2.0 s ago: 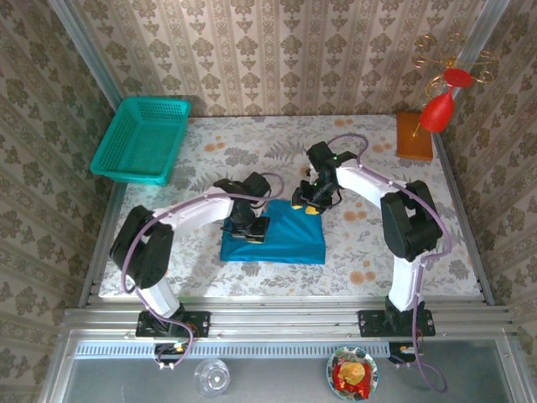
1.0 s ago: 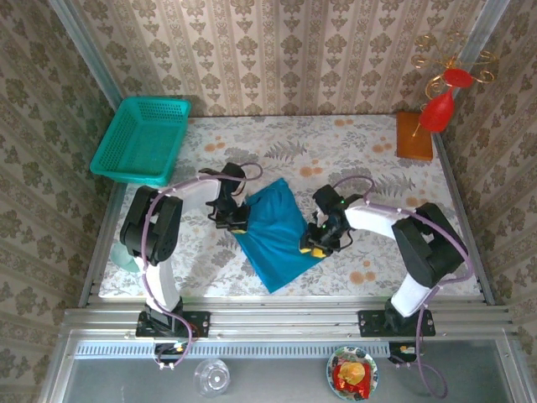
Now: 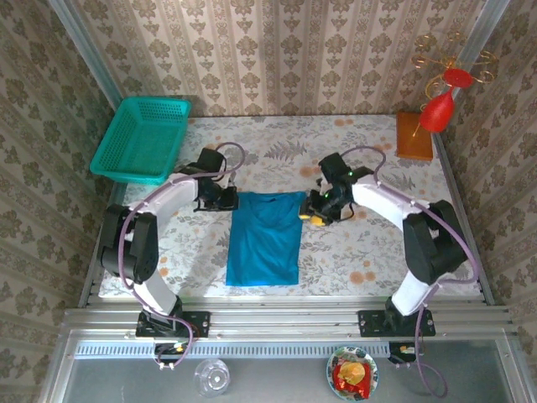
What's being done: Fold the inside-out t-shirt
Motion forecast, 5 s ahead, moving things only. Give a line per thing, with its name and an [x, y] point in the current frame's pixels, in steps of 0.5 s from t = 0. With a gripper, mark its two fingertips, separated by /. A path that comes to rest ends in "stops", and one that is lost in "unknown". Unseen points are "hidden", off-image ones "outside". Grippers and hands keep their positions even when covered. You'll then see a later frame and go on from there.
robot's left gripper: [233, 207]/[236, 207] [229, 220]/[232, 220] [226, 220]/[229, 220] [226, 221]/[229, 221] [226, 222]/[229, 222] [225, 225]/[228, 224] [225, 226]/[228, 225] [226, 228]/[229, 228] [225, 227]/[229, 226] [223, 202]/[233, 198] [236, 207]/[243, 203]
robot's right gripper: [301, 218]/[311, 222] [299, 200]/[306, 204] [293, 200]/[294, 201] [290, 197]/[290, 197] [287, 197]/[288, 197] [288, 195]/[298, 199] [288, 201]/[302, 206] [287, 200]/[295, 204] [285, 203]/[287, 204] stops

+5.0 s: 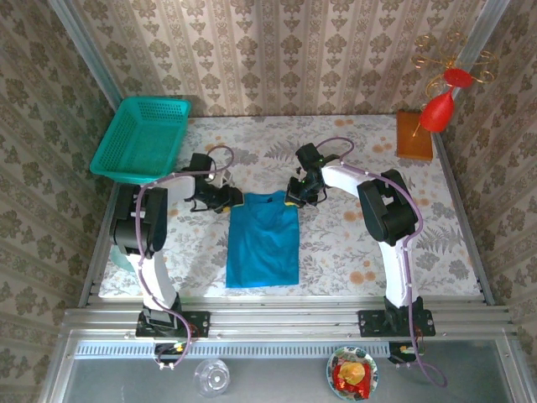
blue t-shirt: [263, 239] [263, 239] [264, 198] [272, 167] [263, 209] [260, 215] [258, 210] [260, 213] [261, 215] stops
robot's left gripper: [235, 207]/[243, 203] [241, 207]/[241, 207] [244, 169]/[244, 168] [245, 133]/[245, 133] [237, 209]/[238, 209] [226, 203]/[227, 203] [236, 191]/[237, 191] [234, 206]/[237, 205] [224, 188]/[230, 187] [237, 202]/[240, 202] [234, 192]/[240, 190]
robot's right gripper: [288, 204]/[289, 205] [288, 205]/[289, 205] [295, 176]/[296, 176] [305, 135]/[306, 135] [287, 226]/[288, 226] [280, 212]/[281, 212] [288, 208]/[289, 208] [291, 208]/[295, 210] [294, 203]/[305, 206] [281, 231]/[290, 234] [285, 215]/[294, 219]

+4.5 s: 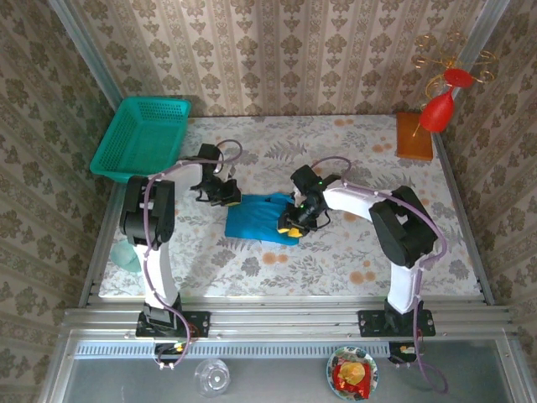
blue t-shirt: [263, 218] [264, 218] [265, 218] [265, 218] [265, 218] [263, 218] [262, 217] [262, 217] [266, 216] [297, 209] [345, 198]
robot's left gripper: [237, 202]/[239, 202] [234, 192]/[240, 190] [245, 228]/[246, 227] [245, 232]/[246, 232] [238, 212]/[242, 211] [232, 214]/[235, 213] [232, 214]/[234, 213] [232, 214]/[234, 213] [230, 214]/[234, 213] [224, 209]/[232, 208] [223, 221]/[231, 219]
robot's right gripper: [281, 231]/[289, 234] [285, 216]/[294, 220] [282, 193]/[290, 198] [289, 191]/[296, 196] [298, 197]/[307, 202] [291, 219]/[304, 225] [288, 219]/[301, 226] [286, 218]/[297, 224] [292, 219]/[293, 220] [329, 211]/[329, 211] [391, 194]/[392, 194]

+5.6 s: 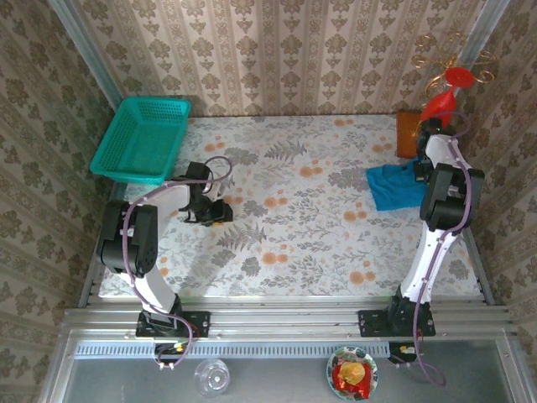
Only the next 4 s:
robot's left gripper: [223, 222]/[231, 221] [217, 223]/[225, 220] [213, 218]/[221, 216] [207, 221]/[215, 219] [199, 220]/[213, 215] [160, 209]/[190, 202] [154, 207]/[184, 204] [163, 196]/[192, 196] [165, 192]/[193, 192]
robot's right gripper: [434, 182]/[435, 182] [435, 183]/[446, 183] [429, 174]/[446, 176] [416, 183]/[443, 194] [419, 181]/[446, 194] [381, 184]/[410, 192] [364, 186]/[393, 189] [361, 186]/[390, 187] [361, 184]/[390, 186]

